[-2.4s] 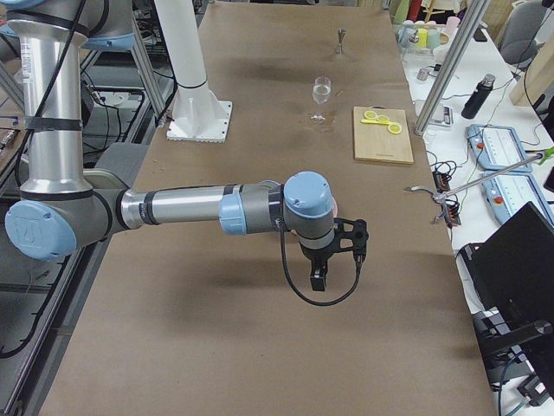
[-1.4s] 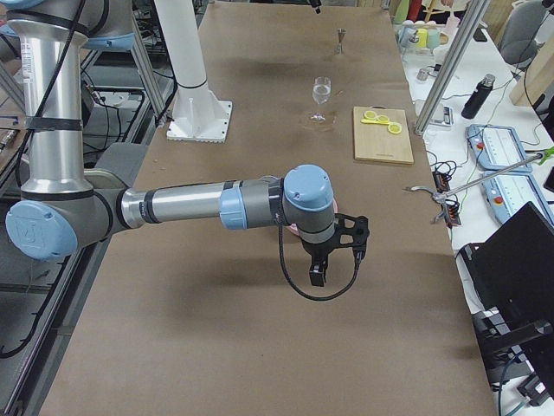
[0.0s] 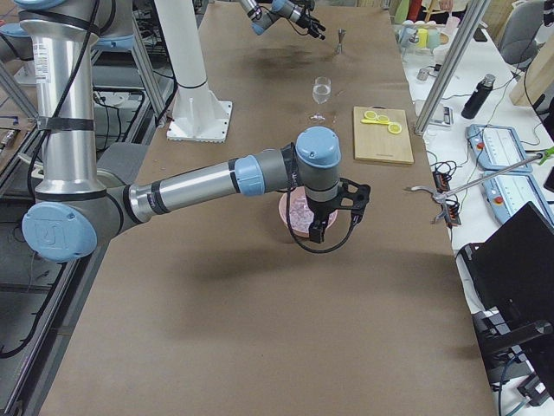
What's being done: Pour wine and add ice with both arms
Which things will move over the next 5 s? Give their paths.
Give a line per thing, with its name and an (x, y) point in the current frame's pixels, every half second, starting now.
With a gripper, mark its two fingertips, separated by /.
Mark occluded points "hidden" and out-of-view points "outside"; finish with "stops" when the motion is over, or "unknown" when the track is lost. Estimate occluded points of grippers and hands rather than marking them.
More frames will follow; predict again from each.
robot's left gripper: (325, 33)/(324, 41) (324, 39)/(324, 48) (324, 41)/(322, 50) (326, 37)/(325, 46) (332, 36)/(332, 45) (337, 35)/(337, 44) (342, 37)/(342, 45) (344, 38)/(344, 44) (346, 40)/(346, 44) stops
robot's right gripper: (331, 207)/(321, 235) (329, 195)/(319, 220) (329, 186)/(320, 209) (333, 188)/(323, 210) (336, 190)/(327, 211) (337, 192)/(328, 212) (339, 195)/(328, 215) (334, 196)/(323, 216) (324, 200)/(314, 220) (322, 202)/(314, 222) (321, 204)/(314, 223)

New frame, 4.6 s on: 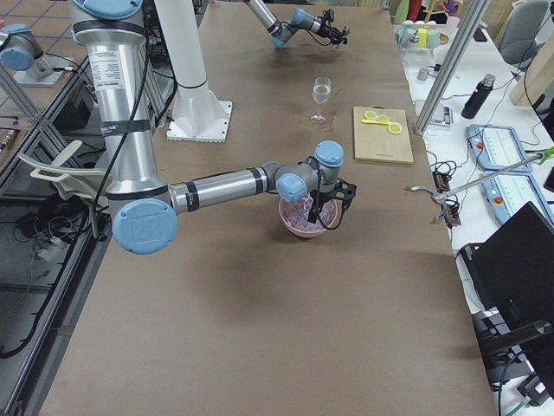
metal jigger: (342, 37) (345, 36) (357, 26) (369, 15) (362, 23) (355, 32) (347, 41) (339, 50) (332, 54) (328, 57) (325, 61)
clear ice cube: (314, 220) (314, 220) (315, 217) (316, 214) (317, 208) (317, 201) (319, 192) (325, 176) (329, 168) (323, 164) (317, 160)
robot's left gripper: (346, 41)/(347, 44) (349, 40)/(350, 42) (362, 28)/(362, 30) (375, 19)/(374, 21) (377, 12)/(377, 15) (367, 29)/(367, 33) (350, 49)/(349, 53) (344, 53)/(344, 58) (338, 54)/(338, 59) (333, 57)/(333, 62) (333, 60)/(332, 65)
robot's right gripper: (322, 202)/(314, 222) (321, 204)/(314, 223) (319, 210)/(315, 220) (318, 210)/(316, 217) (321, 203)/(318, 210) (320, 194)/(317, 201) (323, 185)/(320, 193) (327, 170)/(324, 177) (329, 165)/(325, 171) (323, 163)/(320, 169) (316, 158)/(313, 164)

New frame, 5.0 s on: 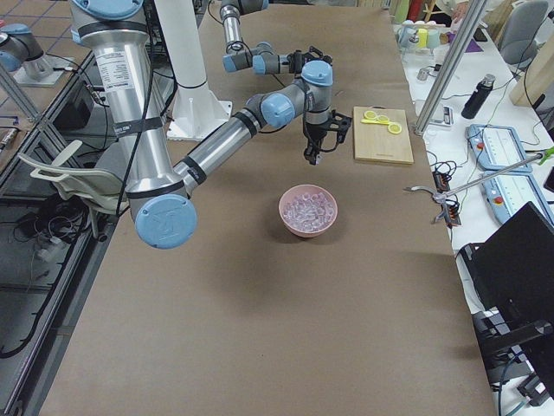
metal jigger: (325, 61) (325, 61) (325, 60) (325, 59) (328, 57) (334, 54) (340, 48) (348, 40) (350, 32) (337, 24) (333, 23)
clear ice cube: (317, 160) (315, 158) (313, 155) (311, 151) (309, 147) (307, 140) (306, 127) (305, 111) (305, 97) (309, 85) (312, 81)
robot's left gripper: (333, 60)/(332, 65) (333, 58)/(333, 63) (333, 56)/(333, 60) (333, 54)/(333, 59) (333, 52)/(333, 57) (341, 52)/(341, 57) (355, 51)/(355, 55) (357, 42)/(356, 46) (354, 36)/(354, 39) (341, 30)/(340, 33) (335, 29)/(335, 31)
robot's right gripper: (316, 158)/(313, 164) (312, 154)/(309, 160) (311, 153)/(308, 159) (310, 149)/(307, 156) (308, 146)/(305, 152) (306, 139)/(303, 145) (303, 128)/(300, 134) (302, 109)/(299, 114) (305, 95)/(302, 100) (307, 86)/(305, 91) (309, 83)/(309, 89)

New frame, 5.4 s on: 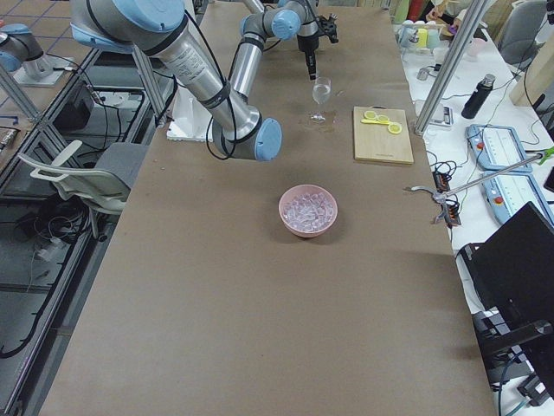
metal jigger: (330, 23) (331, 22) (332, 21) (333, 21) (333, 23) (334, 25) (336, 27) (338, 29) (339, 31) stops
clear ice cube: (315, 77) (320, 78) (324, 79) (325, 82) (324, 88) hidden hidden hidden hidden (322, 92) (322, 92)
robot's left gripper: (334, 30)/(334, 31) (336, 26)/(336, 27) (337, 23)/(337, 24) (337, 22)/(337, 23) (338, 26)/(339, 27) (339, 35)/(339, 37) stops
robot's right gripper: (312, 76)/(312, 81) (319, 73)/(320, 78) (324, 75)/(326, 79) (325, 78)/(327, 82) (324, 75)/(326, 82) (327, 77)/(330, 88) (342, 99)/(346, 114) (356, 128)/(359, 147) (355, 158)/(356, 179) (344, 183)/(344, 205) (335, 198)/(334, 220)

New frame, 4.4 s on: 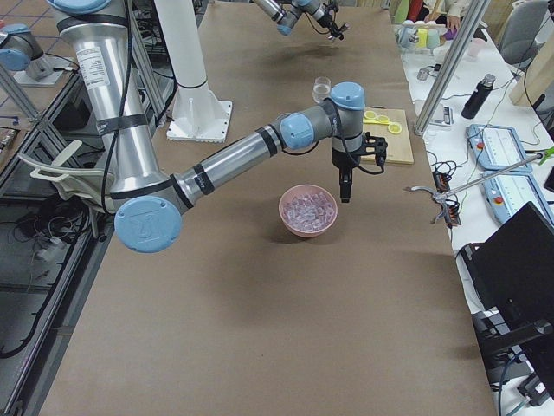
robot's left gripper: (342, 38)/(342, 40) (342, 36)/(342, 38) (340, 40)/(340, 41) (338, 41)/(338, 43) (337, 41)/(337, 43) (336, 40)/(336, 42) (335, 39)/(335, 41) (334, 38)/(334, 41) (333, 38)/(334, 41) (332, 38)/(332, 41) (330, 34)/(329, 38)
robot's right gripper: (346, 180)/(346, 201) (336, 197)/(335, 220) (330, 198)/(327, 221) (329, 197)/(327, 219) (330, 196)/(328, 219) stops

